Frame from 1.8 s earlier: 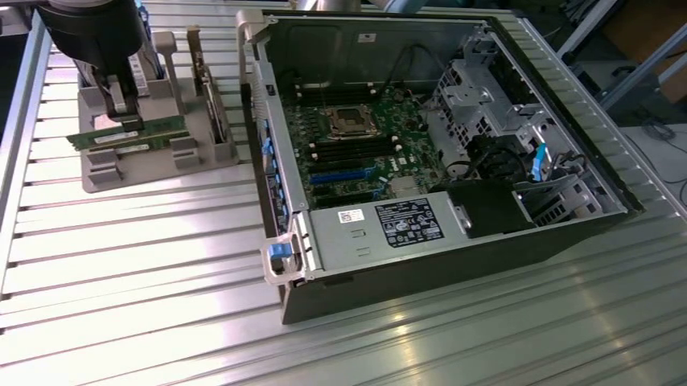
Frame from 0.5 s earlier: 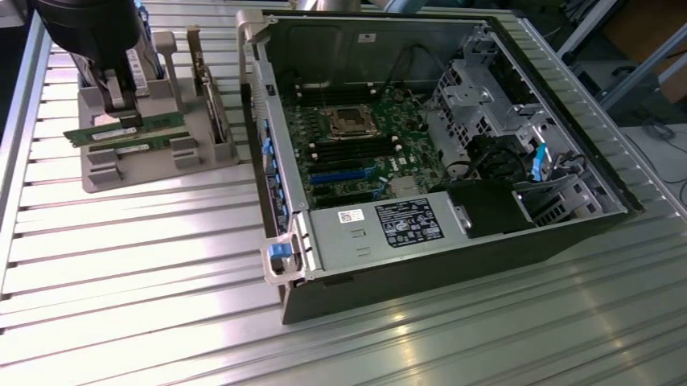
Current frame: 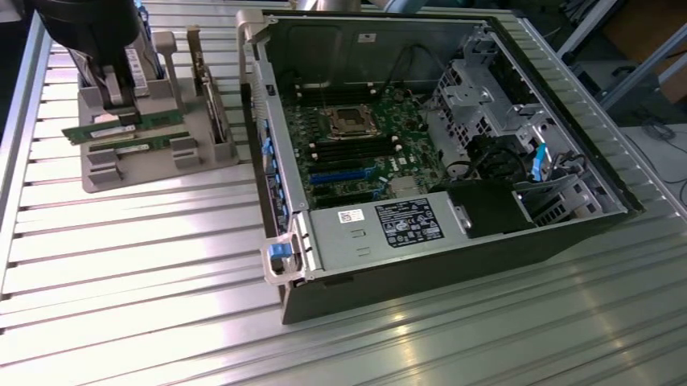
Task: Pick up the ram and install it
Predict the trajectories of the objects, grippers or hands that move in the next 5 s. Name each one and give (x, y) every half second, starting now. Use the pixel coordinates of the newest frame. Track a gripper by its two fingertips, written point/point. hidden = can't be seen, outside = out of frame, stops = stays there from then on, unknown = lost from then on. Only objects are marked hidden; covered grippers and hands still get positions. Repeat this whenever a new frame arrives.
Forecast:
green RAM stick: (124, 127) (124, 125) (123, 123) (122, 121) (121, 119) (120, 117) (119, 115) (117, 112) (116, 109) (114, 107) (113, 103)
black robot gripper: (130, 124)/(129, 120) (129, 123)/(128, 119) (128, 121)/(127, 116) (128, 119)/(127, 115) (127, 117)/(126, 113) (126, 115)/(125, 111) (125, 112)/(124, 108) (124, 109)/(122, 105) (122, 106)/(121, 102) (121, 103)/(119, 98) (119, 99)/(118, 95)

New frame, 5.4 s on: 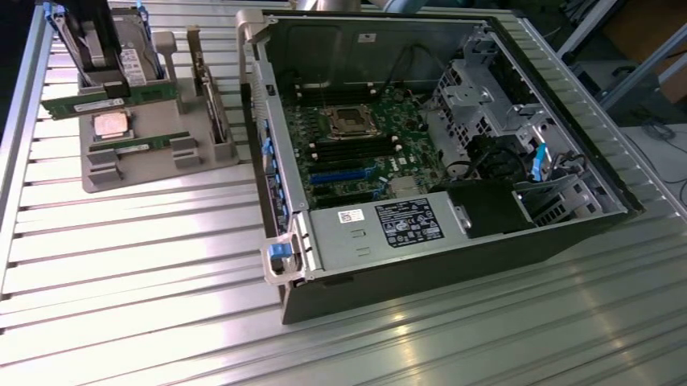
green RAM stick: (112, 101) (110, 97) (108, 93) (106, 89) (105, 84) (103, 81) (101, 78) (99, 75) (98, 72) (96, 68) (93, 64)
black robot gripper: (118, 96)/(117, 92) (116, 92)/(115, 88) (114, 88)/(113, 84) (113, 84)/(112, 80) (111, 80)/(110, 76) (110, 77)/(108, 73) (108, 73)/(107, 69) (107, 70)/(105, 66) (105, 68)/(104, 63) (103, 63)/(102, 59) (101, 59)/(101, 55)

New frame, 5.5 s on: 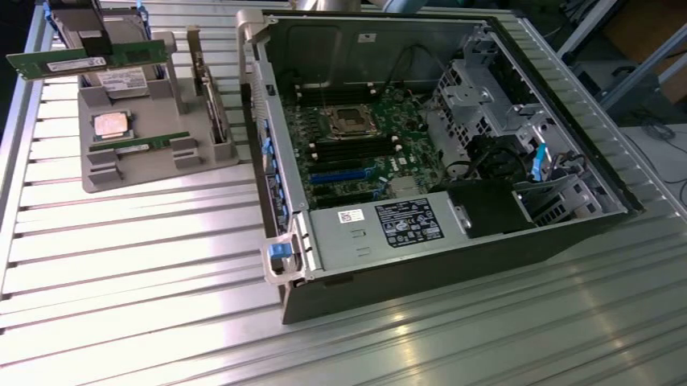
green RAM stick: (91, 60) (91, 58) (90, 57) (102, 57) (115, 57) (126, 57) (136, 56) (146, 56) (158, 56) (169, 56) (181, 56)
black robot gripper: (99, 55)/(99, 50) (98, 54)/(98, 49) (98, 53)/(98, 48) (110, 53)/(110, 48) (123, 53)/(123, 48) (135, 52)/(135, 48) (145, 52)/(145, 48) (155, 51)/(155, 47) (166, 51)/(166, 47) (178, 51)/(178, 47) (190, 51)/(190, 47)

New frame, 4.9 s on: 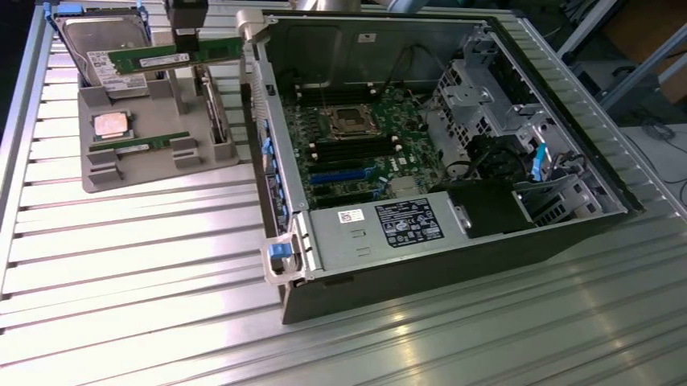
green RAM stick: (178, 56) (192, 56) (205, 56) (216, 55) (227, 55) (237, 55) (247, 55) (256, 54) (265, 54) (274, 54) (283, 54)
black robot gripper: (187, 51)/(187, 47) (200, 51)/(200, 47) (214, 51)/(214, 47) (225, 51)/(225, 47) (236, 51)/(236, 47) (247, 51)/(247, 46) (257, 50)/(257, 46) (266, 50)/(266, 46) (275, 50)/(275, 46) (285, 50)/(284, 46) (293, 50)/(292, 46)

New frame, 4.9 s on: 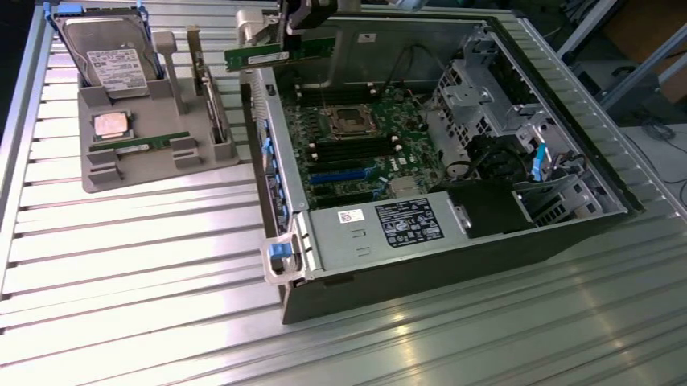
green RAM stick: (281, 54) (289, 54) (299, 54) (308, 54) (318, 54) (326, 54) (335, 54) (344, 54) (352, 54) (361, 54) (372, 54)
black robot gripper: (292, 50)/(291, 46) (299, 50)/(298, 46) (309, 50)/(308, 46) (319, 50)/(318, 46) (328, 50)/(327, 46) (338, 50)/(337, 46) (347, 50)/(346, 46) (355, 50)/(354, 46) (364, 50)/(363, 45) (372, 49)/(371, 45) (384, 49)/(382, 45)

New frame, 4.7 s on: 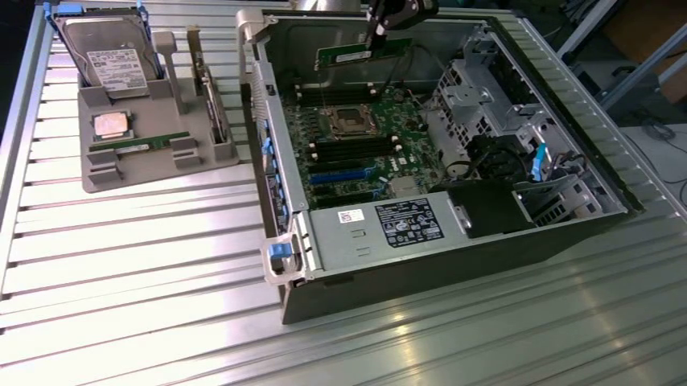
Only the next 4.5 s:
green RAM stick: (364, 54) (374, 54) (381, 54) (389, 54) (399, 54) (409, 53) (412, 52) (416, 52) stops
black robot gripper: (376, 49)/(375, 45) (386, 49)/(385, 45) (393, 49)/(392, 45) (401, 49)/(400, 45) (412, 49)/(410, 45) (421, 49)/(419, 45) (424, 49)/(423, 45) (427, 49)/(426, 45) stops

